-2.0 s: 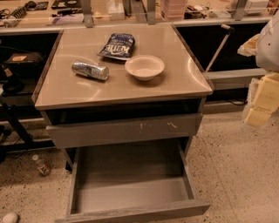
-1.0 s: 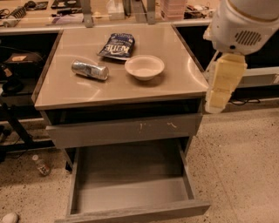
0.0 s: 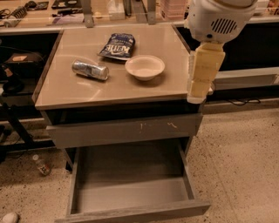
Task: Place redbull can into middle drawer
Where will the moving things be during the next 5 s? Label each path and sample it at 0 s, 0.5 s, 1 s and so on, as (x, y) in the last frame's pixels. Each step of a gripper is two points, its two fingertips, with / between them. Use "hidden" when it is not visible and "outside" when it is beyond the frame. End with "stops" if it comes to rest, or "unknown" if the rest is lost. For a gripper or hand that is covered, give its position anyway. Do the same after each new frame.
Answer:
gripper with yellow fingers: (195, 102)/(195, 84) (158, 79)/(160, 63) (130, 62)/(133, 48) (128, 60)/(131, 46) (122, 57)/(126, 43) (114, 54)/(118, 40) (105, 61)/(111, 48) (101, 64)/(108, 50) (95, 72)/(102, 58) (88, 74)/(95, 60) (82, 75)/(88, 61)

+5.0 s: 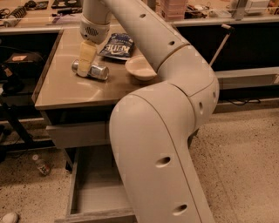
silver and blue Red Bull can: (90, 70) (90, 70) (90, 70) (90, 70) (90, 70) (90, 70) (90, 69) (88, 71) (86, 67) (84, 61) (85, 54)
gripper with yellow fingers: (82, 75)/(88, 61) (81, 77)/(87, 63) (84, 80)/(90, 65) (86, 82)/(92, 68) (87, 82)/(92, 68) (89, 81)/(92, 69) (90, 79)/(92, 70) (88, 81)/(91, 72) (86, 78)/(89, 69) (84, 72)/(87, 63) (86, 67)/(89, 57)

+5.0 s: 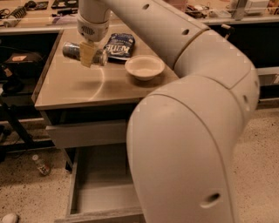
silver and blue Red Bull can: (85, 54) (84, 62) (85, 62) (88, 83) (89, 93) (95, 104) (105, 127) (115, 143) (117, 150) (123, 162) (126, 165)
gripper with yellow fingers: (86, 67)/(89, 57) (85, 75)/(88, 65) (85, 76)/(88, 66) (88, 97)/(92, 87) (88, 107)/(92, 97) (92, 118)/(98, 107) (99, 141)/(106, 132) (109, 156)/(116, 147) (110, 162)/(118, 155) (115, 172)/(123, 166) (118, 175)/(126, 169)

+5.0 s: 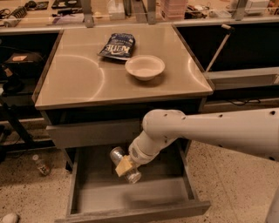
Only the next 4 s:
silver and blue Red Bull can: (126, 165) (121, 173) (119, 179) (118, 184) (119, 186) (119, 187) (119, 187) (118, 188) (114, 192)
gripper with yellow fingers: (118, 175)/(126, 169) (114, 181)/(122, 176) (111, 186)/(119, 181) (111, 190)/(119, 186) (111, 191)/(120, 187) (112, 192)/(120, 189) (112, 192)/(120, 189) (110, 191)/(120, 190) (105, 189)/(119, 193)

